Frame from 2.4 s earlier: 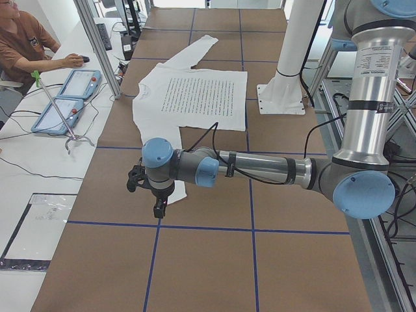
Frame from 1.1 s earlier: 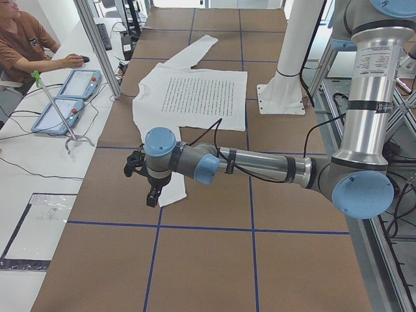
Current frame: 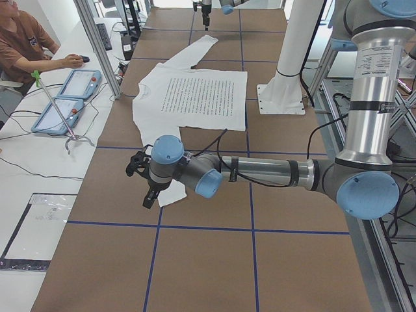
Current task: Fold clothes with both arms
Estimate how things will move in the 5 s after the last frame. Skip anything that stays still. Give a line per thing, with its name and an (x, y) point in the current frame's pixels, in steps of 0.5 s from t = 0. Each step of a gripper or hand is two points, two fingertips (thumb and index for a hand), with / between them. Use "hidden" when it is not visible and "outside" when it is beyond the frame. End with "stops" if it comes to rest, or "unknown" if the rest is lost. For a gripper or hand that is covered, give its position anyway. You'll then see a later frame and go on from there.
robot's right gripper: (207, 30)/(205, 25) (208, 37)/(205, 31) (209, 38)/(207, 33) (209, 39)/(207, 34) (206, 38)/(206, 37) (204, 37)/(204, 37) (194, 38)/(194, 38) (176, 45)/(176, 45) (171, 67)/(171, 67) (176, 80)/(176, 80) (182, 87)/(182, 87)

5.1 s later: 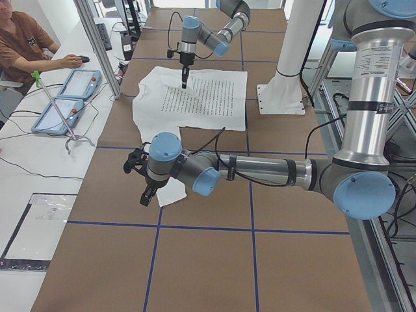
robot's left gripper: (147, 201)/(159, 182) (147, 201)/(159, 182) (146, 201)/(158, 181) (143, 198)/(155, 178) (142, 197)/(154, 177) (143, 198)/(155, 178) (152, 193)/(160, 173) (167, 196)/(170, 179) (171, 206)/(172, 189) (172, 208)/(174, 191) (173, 209)/(174, 194)
robot's right gripper: (184, 88)/(184, 88) (190, 94)/(190, 94) (187, 97)/(187, 97) (179, 101)/(179, 101) (184, 108)/(184, 107) (186, 110)/(186, 105) (176, 95)/(179, 87) (170, 63)/(173, 55) (177, 39)/(177, 31) (180, 33)/(179, 25) (180, 33)/(179, 25)

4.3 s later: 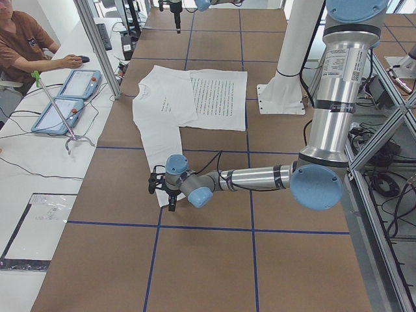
white long-sleeved shirt: (184, 111) (184, 111) (184, 111) (184, 110) (184, 110) (184, 109) (185, 108) (185, 106) (187, 102) (188, 99) (189, 98)
human hand on the left: (79, 57)/(84, 58) (79, 57)/(84, 58) (79, 57)/(84, 58) (79, 57)/(84, 58) (79, 57)/(84, 58) (68, 46)/(74, 46) (56, 32)/(61, 31) (44, 19)/(48, 17) (35, 14)/(38, 11) stops
robot's left gripper: (172, 208)/(173, 190) (173, 209)/(174, 193) (172, 207)/(173, 197) (172, 202)/(172, 198) (172, 197)/(172, 197) (170, 187)/(170, 187) (178, 168)/(178, 168) (176, 136)/(176, 136) (176, 93)/(176, 93) (178, 58)/(178, 57) (194, 55)/(194, 55)
robot's right gripper: (180, 34)/(179, 26) (180, 33)/(179, 25) (180, 33)/(179, 25) (180, 32)/(179, 25) (180, 31)/(179, 24) (180, 30)/(180, 23) (181, 30)/(181, 23) (183, 26)/(182, 19) (185, 22)/(185, 15) stops

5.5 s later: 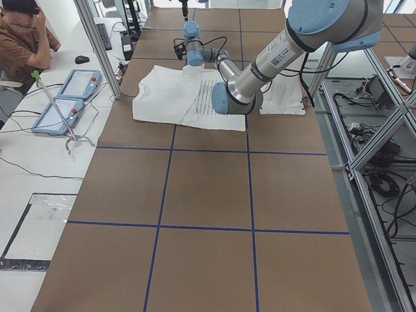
human hand on the left: (34, 16)/(38, 10) (34, 15)/(37, 9) (35, 15)/(37, 9) (35, 16)/(37, 10) (37, 16)/(39, 11) (42, 16)/(42, 11) (36, 17)/(38, 13) (38, 36)/(41, 34) (40, 56)/(44, 58) (40, 64)/(45, 67) (39, 66)/(44, 69)
robot's left gripper: (194, 63)/(194, 63) (200, 65)/(199, 64) (202, 67)/(200, 61) (202, 74)/(197, 61) (202, 89)/(200, 75) (207, 104)/(208, 89) (211, 108)/(211, 93) stops
robot's right gripper: (188, 21)/(188, 14) (186, 22)/(187, 15) (186, 22)/(186, 16) (186, 24)/(186, 18) (201, 36)/(202, 31) (221, 52)/(222, 47) (239, 66)/(241, 61) (244, 76)/(245, 69) (244, 78)/(245, 71) stops

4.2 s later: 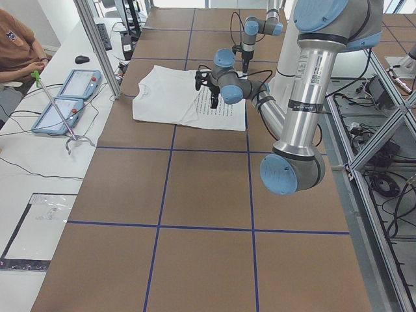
robot's left gripper: (212, 107)/(212, 92) (212, 108)/(212, 93) (212, 108)/(212, 93) (212, 109)/(213, 93) (227, 113)/(225, 99) (238, 122)/(234, 110) (240, 128)/(236, 116) (241, 131)/(237, 120) (243, 132)/(240, 122) (245, 132)/(242, 124) (246, 130)/(243, 124)
robot's right gripper: (244, 77)/(245, 70) (245, 76)/(245, 73) (246, 75)/(246, 73) (246, 73)/(246, 73) (244, 70)/(244, 70) (241, 69)/(241, 68) stops

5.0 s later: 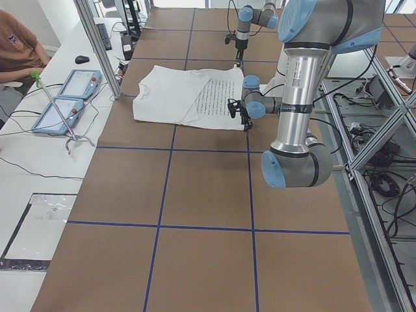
white long-sleeved shirt: (189, 97) (189, 97) (189, 97) (189, 97) (191, 96) (197, 95) (206, 97) (213, 99) (207, 100) (201, 101) (197, 101)
robot's left gripper: (246, 130)/(243, 124) (245, 128)/(243, 124) (245, 127)/(243, 123) (243, 124)/(243, 124) (246, 113)/(246, 113) (264, 100)/(263, 100) (281, 94)/(280, 94) (263, 92)/(262, 92) (227, 97)/(226, 96) (195, 109)/(194, 108) (178, 121)/(178, 120)
robot's right gripper: (238, 67)/(239, 67) (238, 67)/(238, 67) (238, 67)/(238, 67) (238, 67)/(238, 67) (239, 65)/(240, 64) (255, 58)/(255, 58) (266, 50)/(266, 50) (245, 52)/(245, 52) (215, 47)/(215, 47) (191, 52)/(191, 52) (180, 59)/(180, 59)

